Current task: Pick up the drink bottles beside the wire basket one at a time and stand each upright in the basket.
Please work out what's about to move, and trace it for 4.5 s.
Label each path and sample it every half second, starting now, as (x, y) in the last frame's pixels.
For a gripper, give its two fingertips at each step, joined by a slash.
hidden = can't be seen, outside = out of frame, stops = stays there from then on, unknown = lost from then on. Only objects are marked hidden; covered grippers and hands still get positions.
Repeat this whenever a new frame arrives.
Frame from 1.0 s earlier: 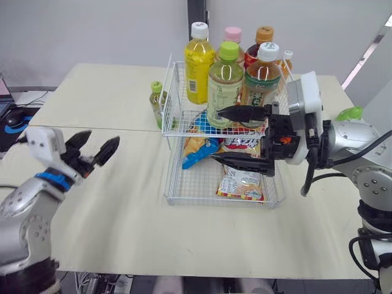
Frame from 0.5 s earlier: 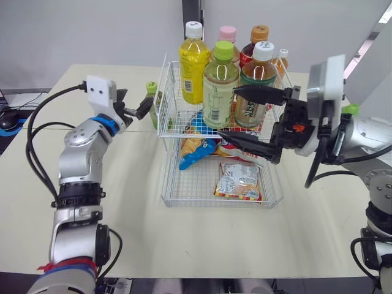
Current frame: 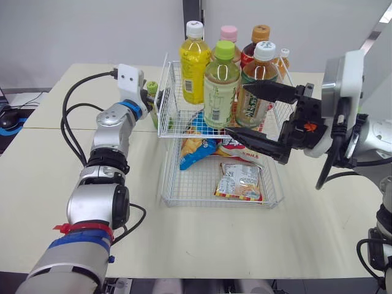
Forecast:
green tea bottle with green cap and green-white label: (158, 107) (147, 101) (135, 94) (123, 39) (160, 48) (176, 63) (183, 75) (189, 82) (189, 82) (186, 83)
left gripper: (145, 81)/(164, 91) (132, 73)/(151, 80) (120, 64)/(138, 70) outside (164, 0)/(181, 0) (163, 3)/(180, 10) (162, 7)/(179, 23) (128, 24)/(148, 42) (77, 46)/(100, 57) (74, 45)/(98, 56)
right gripper: (242, 86)/(224, 129) (241, 86)/(223, 129) (240, 86)/(223, 130) (236, 84)/(219, 129) (235, 83)/(217, 128) (237, 78)/(218, 123) (241, 72)/(221, 117) (256, 64)/(234, 106) (302, 50)/(278, 85) (342, 38)/(318, 72)

